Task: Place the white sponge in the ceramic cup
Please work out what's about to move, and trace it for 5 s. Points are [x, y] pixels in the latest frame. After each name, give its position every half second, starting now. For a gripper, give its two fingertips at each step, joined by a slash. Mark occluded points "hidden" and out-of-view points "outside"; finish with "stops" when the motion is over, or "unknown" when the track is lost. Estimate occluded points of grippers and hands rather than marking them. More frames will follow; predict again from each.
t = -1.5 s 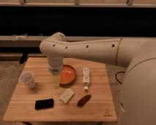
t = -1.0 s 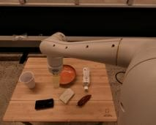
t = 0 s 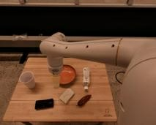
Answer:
white sponge: [67, 96] [67, 96] [67, 96] [67, 96] [67, 96] [67, 96] [67, 96] [67, 95] [67, 94] [66, 92] [62, 87]
robot's right gripper: [56, 89]/[55, 72] [56, 89]/[55, 72] [56, 89]/[55, 72] [59, 90]/[58, 74] [64, 97]/[61, 82] [66, 104]/[64, 89] [68, 106]/[65, 91] [68, 105]/[66, 91] [68, 102]/[67, 91] [68, 94]/[68, 92] [64, 88]/[64, 87]

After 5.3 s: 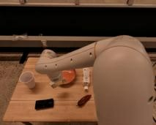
white sponge: [58, 82] [53, 75] [46, 69] [42, 68] [40, 67] [40, 67] [40, 67] [38, 68] [34, 69] [31, 70] [27, 71]
robot's right gripper: [60, 84]/[60, 83] [55, 77]/[55, 76] [48, 71]/[48, 70] [42, 69]/[41, 68] [42, 68]/[41, 68] [42, 69]/[41, 68] [42, 69]/[41, 68] [39, 68]/[39, 67] [36, 69]/[35, 68] [32, 69]/[31, 69] [30, 72]/[27, 69]

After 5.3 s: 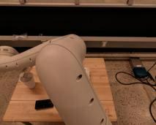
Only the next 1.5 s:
white sponge: [26, 72] [25, 73] [25, 75] [25, 75]
robot's right gripper: [32, 74]/[23, 68] [33, 76]/[19, 67] stops

